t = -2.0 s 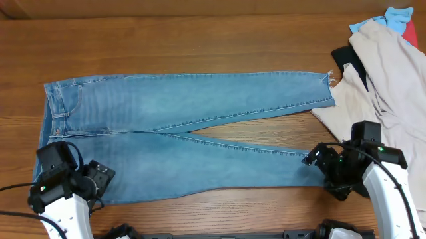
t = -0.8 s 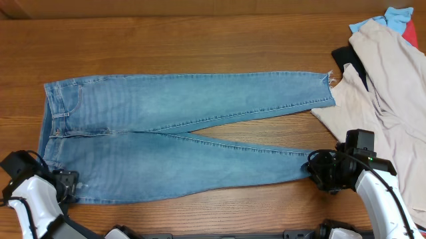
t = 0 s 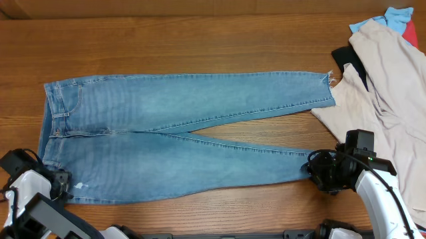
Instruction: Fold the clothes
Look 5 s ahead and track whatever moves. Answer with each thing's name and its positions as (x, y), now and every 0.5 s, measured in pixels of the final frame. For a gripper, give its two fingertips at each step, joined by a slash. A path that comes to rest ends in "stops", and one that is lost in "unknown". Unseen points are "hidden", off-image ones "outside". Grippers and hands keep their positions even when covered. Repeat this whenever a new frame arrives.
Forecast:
blue jeans: (166, 135) (167, 134) (166, 135) (157, 143) (157, 142) (159, 137) (165, 125) (170, 115) (170, 110) (170, 108) (173, 105)
robot's left gripper: (58, 211)/(63, 187) (59, 197)/(59, 197) (41, 180)/(41, 180) (26, 173)/(26, 173) (28, 172)/(28, 172) (28, 172)/(28, 172) (31, 167)/(31, 167) (36, 134)/(36, 134) (36, 111)/(36, 111) (40, 101)/(40, 100) (48, 92)/(49, 91)
robot's right gripper: (302, 168)/(310, 178) (302, 169)/(310, 179) (322, 145)/(328, 150) (322, 155)/(332, 164) (302, 182)/(309, 192) (305, 185)/(305, 185) (342, 125)/(343, 125) (334, 121)/(335, 121) (323, 99)/(323, 99) (316, 95)/(317, 96) (316, 90)/(317, 90)

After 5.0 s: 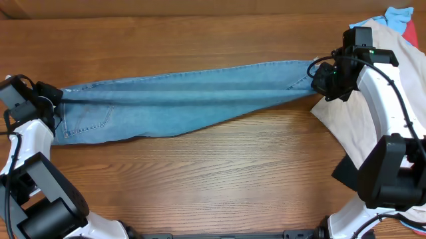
robot's left gripper: (48, 92)/(49, 91) (43, 94)/(45, 90) (51, 127)/(69, 102) (72, 139)/(78, 131) (73, 141)/(79, 132) (74, 141)/(80, 134) (75, 144)/(83, 133) (74, 145)/(85, 131) (74, 146)/(87, 128) (74, 148)/(87, 132) (74, 149)/(87, 134)
robot's right gripper: (316, 90)/(317, 90) (315, 90)/(315, 90) (317, 91)/(318, 91) (319, 93)/(319, 93) (320, 94)/(320, 94) (320, 95)/(320, 95) (320, 96)/(320, 96) (320, 97)/(320, 97) (320, 97)/(320, 97) (320, 96)/(320, 96) (312, 80)/(321, 84)

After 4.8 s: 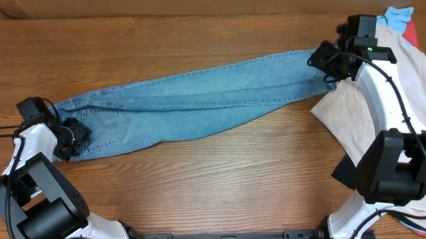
robot's right gripper: (311, 60)/(320, 65) (318, 99)/(328, 104) (308, 95)/(315, 99) (307, 94)/(314, 98) (306, 90)/(308, 91) (304, 92)/(307, 94) (310, 98)/(310, 98) (318, 59)/(318, 59) (307, 64)/(317, 68) (314, 63)/(324, 68) (320, 71)/(321, 71)

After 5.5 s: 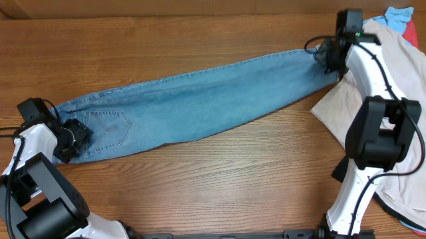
robot's left gripper: (75, 152)/(88, 135) (75, 152)/(88, 135) (74, 147)/(87, 131) (72, 135)/(85, 117) (68, 129)/(81, 109) (66, 126)/(80, 106) (65, 123)/(84, 101) (50, 116)/(74, 97) (70, 117)/(71, 117) (60, 122)/(60, 121) (60, 123)/(61, 121)
robot's right gripper: (328, 59)/(328, 59) (330, 45)/(330, 45) (340, 59)/(340, 59) (342, 51)/(342, 52) (332, 44)/(333, 44) (329, 34)/(332, 36) (320, 47)/(328, 51) (318, 58)/(326, 63) (318, 59)/(326, 64) (314, 54)/(324, 59) (313, 62)/(313, 63)

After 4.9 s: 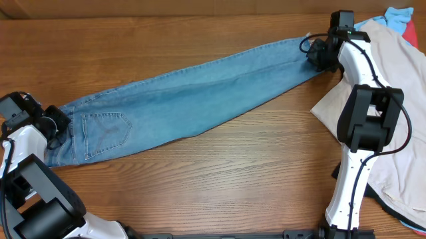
blue jeans: (180, 103) (181, 101) (181, 99) (180, 98) (180, 98) (178, 98) (176, 99) (176, 99) (176, 103) (176, 111) (175, 115)
robot's left gripper: (60, 122)/(61, 121) (60, 123)/(62, 121) (61, 123)/(61, 122) (58, 120)/(58, 120) (56, 117)/(57, 117) (55, 118)/(56, 117) (47, 124)/(53, 115) (46, 121)/(58, 106) (68, 133)/(80, 119) (68, 145)/(80, 132) (46, 154)/(57, 139)
robot's right gripper: (313, 61)/(314, 62) (326, 41)/(326, 41) (334, 23)/(335, 23) (331, 24)/(331, 24) (328, 28)/(328, 28) (321, 24)/(322, 24) (311, 41)/(325, 48) (319, 45)/(333, 52) (304, 47)/(317, 54) (312, 78)/(312, 78) (320, 79)/(325, 81)

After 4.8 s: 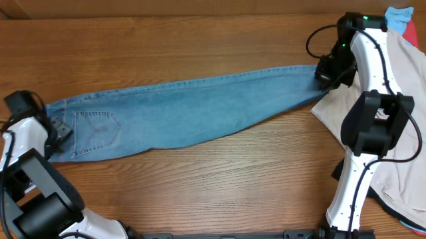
blue jeans: (176, 115) (174, 116) (172, 117) (172, 117) (174, 116) (174, 116) (174, 116) (180, 113) (185, 110) (182, 110) (180, 111)
robot's right gripper: (321, 90)/(323, 90) (322, 83)/(333, 87) (318, 92)/(330, 96) (326, 77)/(326, 77) (330, 66)/(332, 67) (322, 68)/(327, 71) (315, 72)/(317, 73) (321, 75)/(322, 75) (332, 46)/(332, 46) (321, 49)/(330, 53) (333, 66)/(345, 70)

